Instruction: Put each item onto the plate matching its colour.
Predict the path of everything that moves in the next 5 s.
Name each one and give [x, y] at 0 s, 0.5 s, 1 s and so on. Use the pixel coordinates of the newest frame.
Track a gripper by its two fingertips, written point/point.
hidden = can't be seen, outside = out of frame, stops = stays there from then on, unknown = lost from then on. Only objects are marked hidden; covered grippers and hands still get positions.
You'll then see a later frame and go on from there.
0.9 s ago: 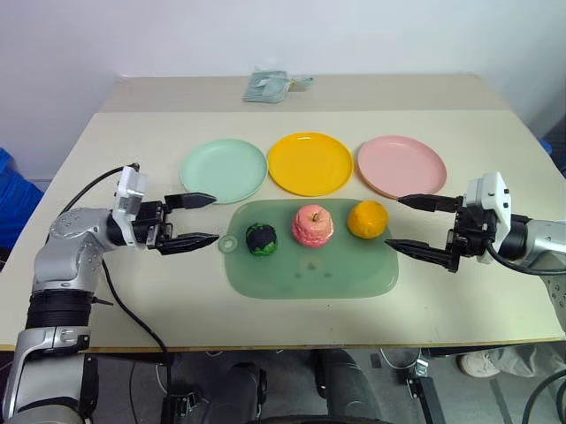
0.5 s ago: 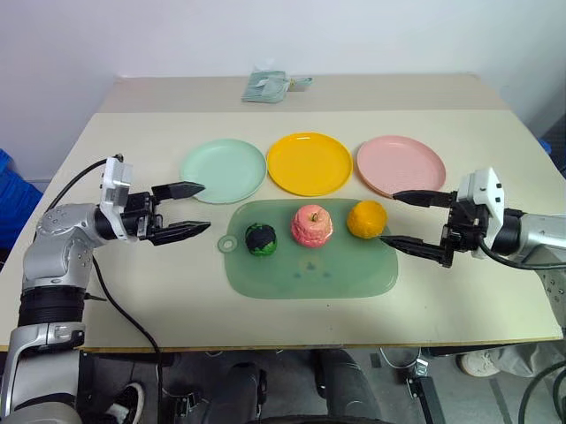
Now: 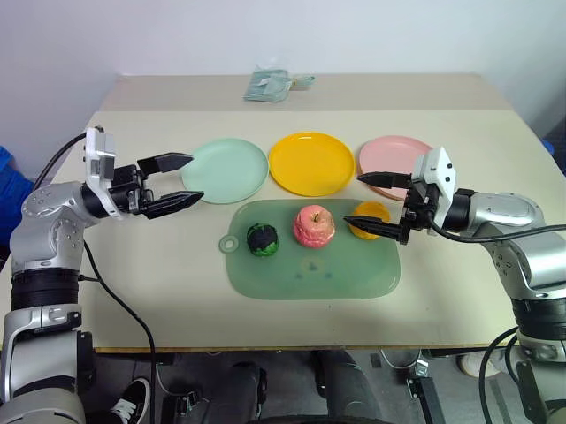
dark green round vegetable: [262, 239] [262, 239] [262, 239] [262, 239] [253, 221] [237, 193] [222, 165] [216, 160] stops
pink apple: [312, 226] [312, 226] [312, 226] [312, 226] [312, 226] [312, 226] [312, 226] [332, 206] [365, 173] [406, 156] [417, 163]
left gripper: [194, 157]/[204, 193] [243, 185]/[249, 223] [266, 208]/[269, 247] [265, 224]/[270, 251] [258, 210]/[266, 235] [247, 185]/[257, 213] [237, 160]/[249, 191] [231, 163]/[242, 197] [231, 165]/[243, 199] [231, 167]/[243, 203] [226, 191]/[230, 228]
right gripper: [356, 178]/[343, 217] [348, 184]/[334, 225] [349, 185]/[335, 225] [352, 184]/[337, 224] [347, 183]/[331, 222] [336, 182]/[319, 219] [326, 180]/[307, 217] [338, 169]/[320, 200] [366, 148]/[348, 170] [399, 139]/[388, 156] [375, 164]/[355, 192]

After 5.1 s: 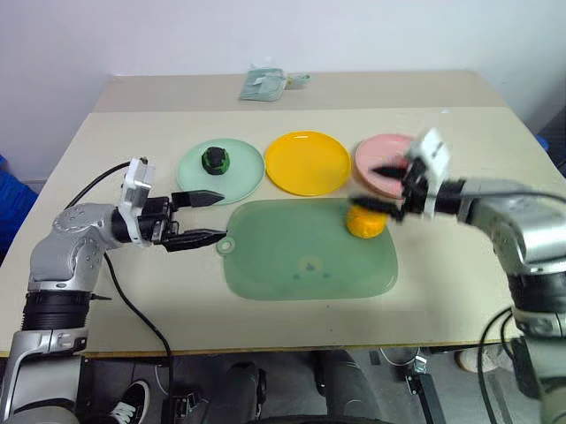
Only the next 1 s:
yellow-orange citrus fruit: [367, 219] [366, 219] [332, 145]
right gripper: [370, 170]/[348, 200] [367, 206]/[348, 231] [334, 134]/[311, 155]

